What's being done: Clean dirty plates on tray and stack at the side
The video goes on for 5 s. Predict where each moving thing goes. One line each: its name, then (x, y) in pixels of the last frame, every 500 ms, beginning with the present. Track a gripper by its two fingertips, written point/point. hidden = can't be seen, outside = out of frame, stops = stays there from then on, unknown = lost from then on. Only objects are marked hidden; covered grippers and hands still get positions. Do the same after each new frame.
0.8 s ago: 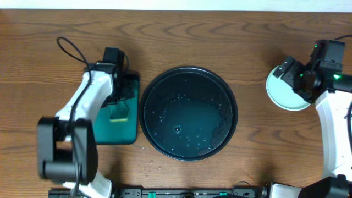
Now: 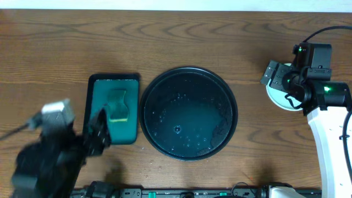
robot's left gripper: (74, 116)/(103, 110) (67, 136)/(96, 131) (67, 136)/(96, 131) (67, 136)/(96, 132) (54, 120)/(81, 113) (73, 114)/(91, 106) (84, 115)/(99, 106) (92, 116)/(112, 110) stops

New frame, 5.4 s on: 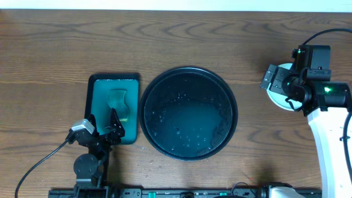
robot's right gripper: (267, 76)/(296, 86) (295, 96)/(330, 108) (285, 113)/(318, 117) (254, 112)/(282, 110) (243, 114)/(271, 109) (240, 116)/(268, 111) stops

